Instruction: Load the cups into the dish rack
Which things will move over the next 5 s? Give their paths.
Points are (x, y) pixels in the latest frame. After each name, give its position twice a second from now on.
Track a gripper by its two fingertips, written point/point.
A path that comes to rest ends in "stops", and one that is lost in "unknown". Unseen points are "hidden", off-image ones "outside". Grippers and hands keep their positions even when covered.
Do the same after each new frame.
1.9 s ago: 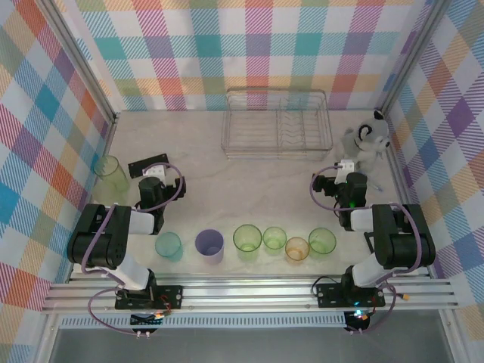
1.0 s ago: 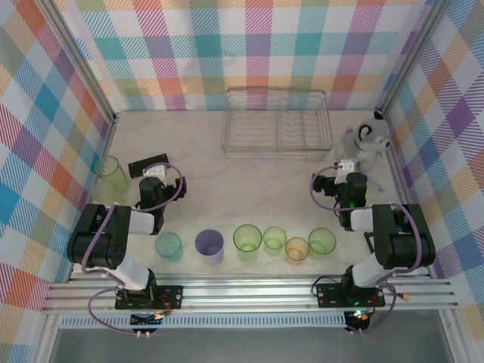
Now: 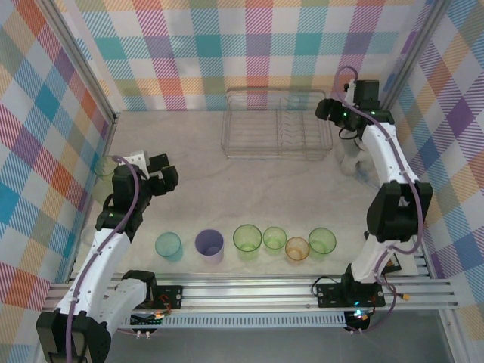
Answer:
wire dish rack: (277, 124) (277, 124) (277, 124) (270, 126) (259, 154) (251, 178) (249, 183) stops
robot's left gripper: (144, 174)/(171, 169) (154, 183)/(179, 176) (157, 186)/(182, 178) (157, 183)/(181, 174) (155, 196)/(180, 188) (156, 201)/(181, 193) (154, 203)/(179, 195) stops
robot's right gripper: (321, 110)/(339, 117) (321, 121)/(336, 125) (322, 130)/(332, 131) (320, 136)/(321, 136) (306, 164)/(307, 164) (307, 186)/(308, 186) (303, 188)/(313, 189) (306, 180)/(320, 183) (282, 204)/(298, 205) (255, 224)/(271, 221) (254, 233)/(265, 229)

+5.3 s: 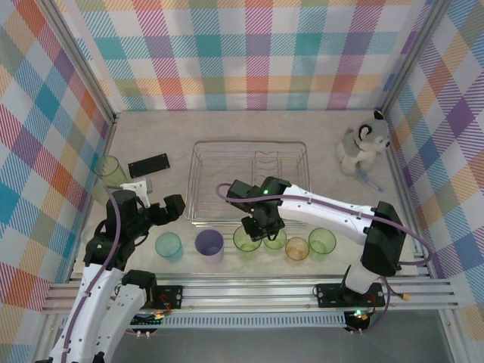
tall green cup: (247, 242) (247, 240) (254, 228) (273, 182) (255, 157) (247, 147) (246, 147) (244, 147) (238, 150) (238, 155) (230, 159)
robot's left gripper: (156, 204)/(181, 198) (155, 204)/(180, 199) (155, 196)/(178, 191) (186, 171)/(197, 174) (201, 146)/(195, 151) (221, 153)/(217, 161) (220, 151)/(223, 157) (220, 152)/(225, 156) (224, 152)/(225, 156) (226, 153)/(226, 156) (212, 157)/(221, 156)
robot's right gripper: (257, 236)/(264, 233) (260, 232)/(261, 231) (269, 221)/(270, 221) (296, 184)/(296, 184) (278, 159)/(278, 160) (269, 152)/(269, 152) (268, 153)/(268, 153) (267, 153)/(267, 153) (260, 155)/(260, 156) (258, 156)/(258, 156) (266, 153)/(277, 163)

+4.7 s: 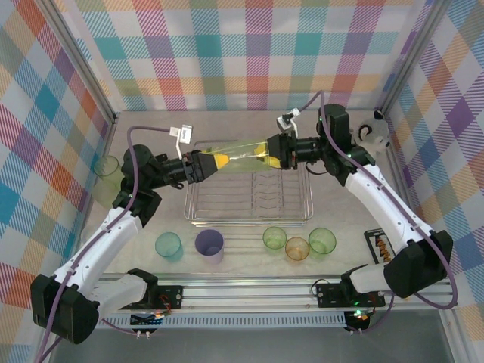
tall green cup: (238, 157) (225, 160) (211, 162) (206, 160) (208, 159) stops
robot's left gripper: (226, 157)/(227, 159) (200, 160)/(214, 157) (189, 158)/(206, 155) (194, 156)/(211, 157) (198, 154)/(214, 155) (198, 151)/(214, 152) (197, 152)/(213, 153) (191, 151)/(218, 153) (182, 144)/(210, 145) (158, 170)/(186, 165) (156, 198)/(181, 189)
robot's right gripper: (256, 153)/(258, 158) (291, 164)/(306, 175) (321, 170)/(340, 182) (323, 180)/(344, 191) (336, 189)/(360, 200) (340, 191)/(365, 203) (341, 193)/(366, 204) (341, 193)/(366, 204) (341, 192)/(369, 206) (326, 188)/(352, 199) (252, 202)/(276, 203)

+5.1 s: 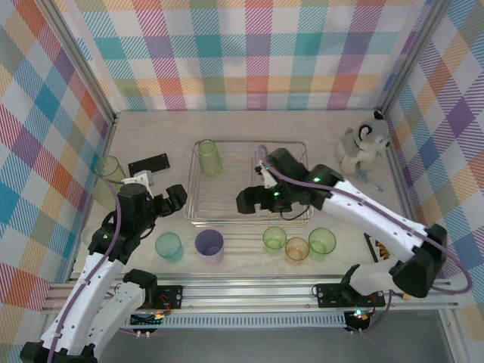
purple cup: (209, 247) (209, 247) (209, 247) (209, 246) (210, 240) (224, 209) (237, 178) (232, 172) (230, 173) (230, 173) (215, 170)
robot's left gripper: (156, 198)/(181, 189) (154, 202)/(179, 193) (153, 204)/(178, 195) (152, 205)/(177, 195) (152, 209)/(176, 197) (180, 179)/(195, 174) (211, 171)/(216, 175) (224, 178)/(227, 184) (222, 179)/(224, 183) (220, 180)/(224, 183) (200, 179)/(211, 178)
robot's right gripper: (241, 207)/(266, 206) (212, 228)/(233, 221) (213, 238)/(227, 231) (219, 238)/(225, 235) (217, 235)/(218, 234) (242, 206)/(242, 206) (258, 179)/(258, 180) (252, 174)/(252, 174) (250, 174)/(250, 175) (248, 173)/(254, 179) (289, 178)/(315, 186)

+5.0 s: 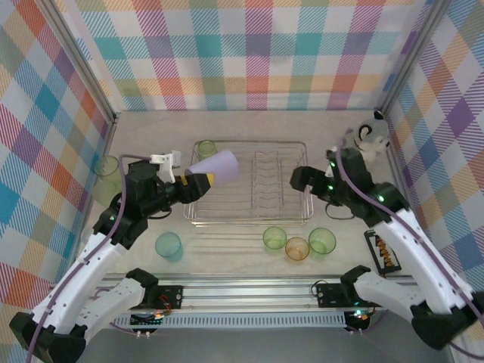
purple cup: (214, 169) (206, 175) stops
robot's left gripper: (198, 179)/(211, 178) (185, 184)/(202, 181) (190, 179)/(207, 178) (191, 176)/(208, 177) (195, 177)/(212, 178) (195, 177)/(211, 179) (192, 173)/(217, 176) (187, 172)/(214, 175) (161, 182)/(189, 178) (144, 191)/(172, 182) (130, 203)/(154, 189)
robot's right gripper: (295, 178)/(321, 186) (325, 190)/(352, 200) (322, 193)/(350, 201) (321, 194)/(348, 203) (321, 194)/(348, 202) (322, 195)/(349, 203) (322, 196)/(350, 205) (323, 197)/(350, 206) (306, 192)/(333, 198) (266, 199)/(288, 203) (214, 214)/(237, 212)

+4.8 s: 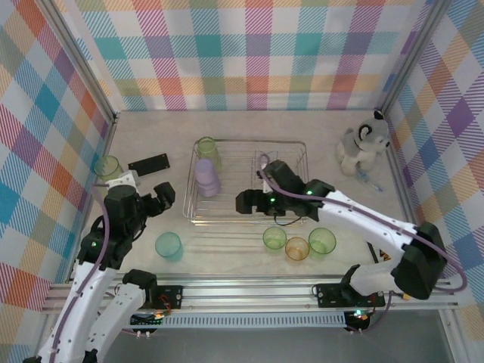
teal cup: (169, 247) (169, 247) (169, 247) (169, 247) (169, 247) (171, 246) (173, 244) (191, 226) (234, 190) (254, 172) (246, 171)
robot's left gripper: (140, 197)/(166, 186) (114, 213)/(137, 195) (92, 231)/(112, 208) (85, 236)/(107, 213) (85, 237)/(107, 213) (84, 237)/(106, 213) (84, 237)/(106, 213) (95, 230)/(118, 209) (159, 185)/(181, 179) (216, 179)/(224, 185) (228, 174)/(233, 181)
robot's right gripper: (239, 206)/(261, 207) (192, 223)/(212, 218) (176, 237)/(190, 230) (170, 240)/(182, 234) (176, 241)/(184, 236) (179, 240)/(184, 237) (183, 238)/(184, 238) (188, 223)/(189, 222) (249, 190)/(250, 190) (268, 172)/(268, 172) (260, 172)/(261, 172)

